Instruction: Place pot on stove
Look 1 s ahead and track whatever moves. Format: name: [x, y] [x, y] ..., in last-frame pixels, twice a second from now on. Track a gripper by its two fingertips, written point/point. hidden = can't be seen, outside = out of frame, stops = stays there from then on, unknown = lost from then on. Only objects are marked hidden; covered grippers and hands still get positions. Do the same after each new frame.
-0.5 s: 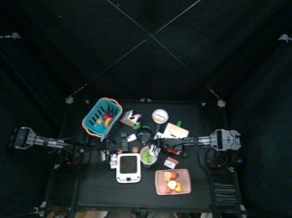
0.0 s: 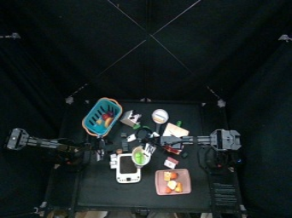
white pot with green contents: [141, 157] [131, 162] [129, 167]
robot's right gripper: [142, 149]/[144, 144] [132, 156]/[134, 151] [128, 159]/[131, 154]

